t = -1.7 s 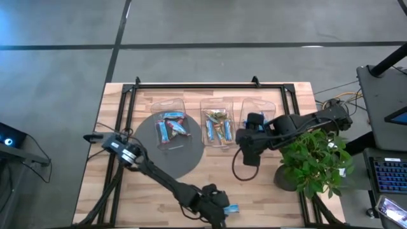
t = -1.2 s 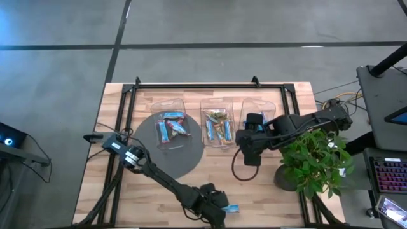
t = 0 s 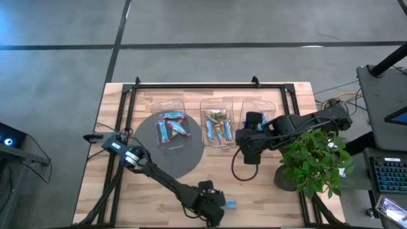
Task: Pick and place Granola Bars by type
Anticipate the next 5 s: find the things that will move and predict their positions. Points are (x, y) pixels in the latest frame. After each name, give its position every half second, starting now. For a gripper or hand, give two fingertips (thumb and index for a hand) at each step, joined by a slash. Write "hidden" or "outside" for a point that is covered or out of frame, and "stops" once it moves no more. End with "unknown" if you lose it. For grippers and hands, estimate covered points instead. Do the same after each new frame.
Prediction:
blue wrapped granola bar: (222, 205) (200, 157) (173, 125) stops
robot's left gripper: (220, 205)/(220, 207) (199, 165)/(200, 165) (176, 133)/(177, 132) (169, 126)/(171, 124) (177, 127)/(181, 126) (179, 135)/(182, 137) (183, 147)/(184, 151) (178, 140)/(176, 145) (168, 127)/(166, 131) (166, 127)/(165, 130) (168, 130)/(168, 133)
robot's right gripper: (241, 144)/(241, 132) (241, 127)/(247, 117) (241, 133)/(247, 122) (238, 135)/(243, 125) (238, 136)/(243, 125) (241, 134)/(244, 123) (256, 115)/(261, 105) (263, 119)/(266, 111) (267, 129)/(265, 121) (263, 135)/(261, 128) (257, 140)/(255, 134)

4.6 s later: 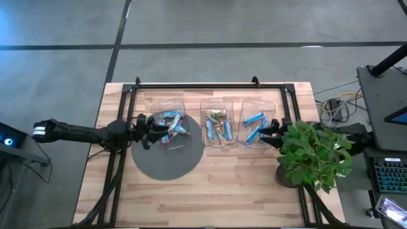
robot's left gripper: (167, 127)/(166, 131) (169, 130)/(168, 133) (160, 123)/(159, 126) (151, 111)/(149, 115) stops

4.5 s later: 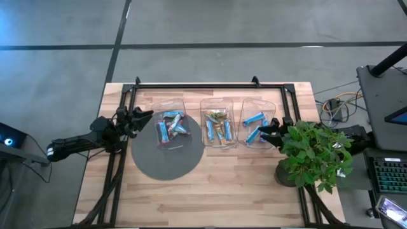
green potted plant: (314, 156) (314, 156) (314, 156) (314, 156) (314, 156) (314, 156) (314, 156) (314, 156) (314, 156) (314, 156) (314, 173)
human hand: outside outside (382, 216)/(401, 204) (383, 216)/(400, 204) outside (381, 215)/(401, 204) (381, 216)/(401, 204) (381, 216)/(398, 204) (368, 210)/(373, 207) (304, 183)/(310, 175) (303, 194)/(309, 185)

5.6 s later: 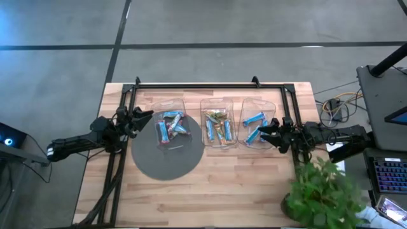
human hand: (312, 212)/(317, 202) (345, 207)/(342, 190) outside outside outside outside outside outside outside outside outside

